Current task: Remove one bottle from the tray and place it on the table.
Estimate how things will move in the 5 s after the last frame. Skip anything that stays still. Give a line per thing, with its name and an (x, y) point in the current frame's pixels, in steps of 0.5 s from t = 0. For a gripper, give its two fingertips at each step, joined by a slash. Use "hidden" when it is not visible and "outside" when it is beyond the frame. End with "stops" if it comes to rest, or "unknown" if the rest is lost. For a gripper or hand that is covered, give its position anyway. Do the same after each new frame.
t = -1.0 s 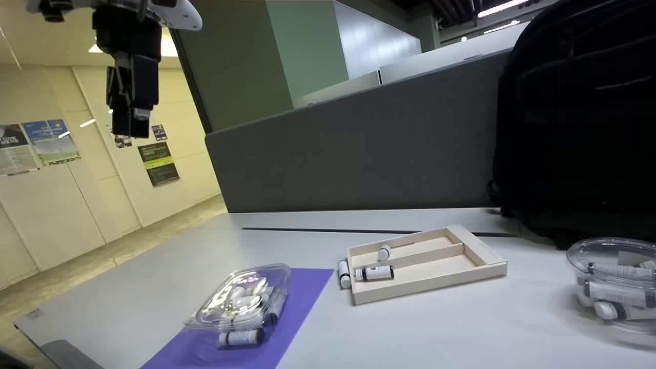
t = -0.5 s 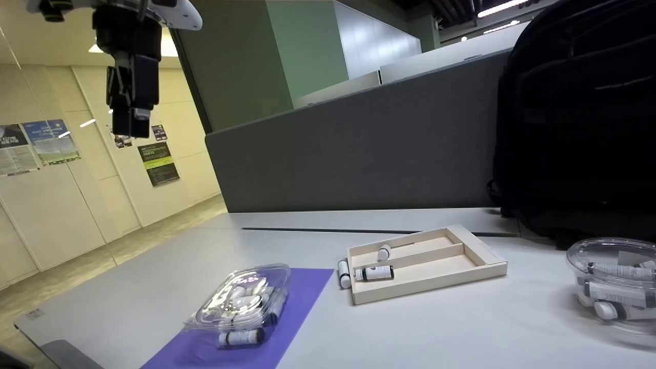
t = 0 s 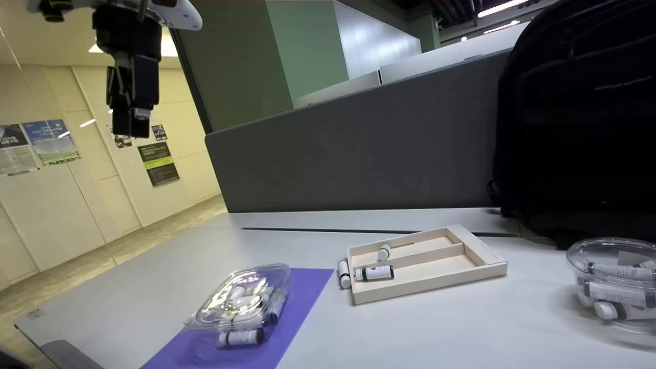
gripper: (142, 137)/(123, 134) (221, 127)/(198, 132) (320, 117)/(284, 126) (345, 129)/(304, 136) (364, 129)/(322, 142) (400, 161)/(360, 172) (402, 199)/(362, 201) (403, 226)/(363, 225) (413, 233)/(372, 235) (408, 237)/(368, 240) (400, 251)/(366, 253)

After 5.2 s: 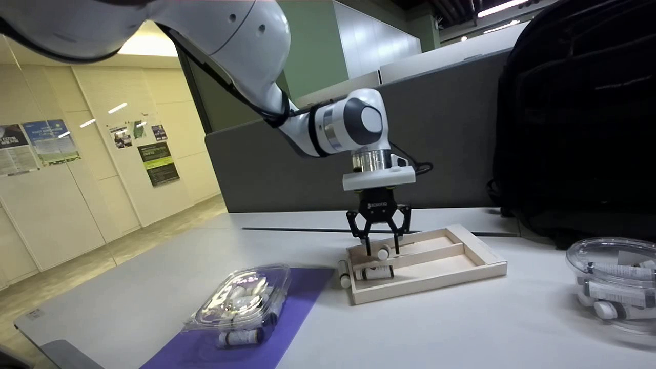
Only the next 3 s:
small white bottle: (384, 252) (367, 247) (349, 242) (333, 238) (327, 248) (322, 258) (317, 266)
gripper: (398, 253)/(371, 255) (390, 255)/(379, 256) (368, 242)/(358, 245) (339, 240)/(329, 244) (329, 260)/(319, 264) (325, 263)/(306, 270) (329, 240)/(296, 252)

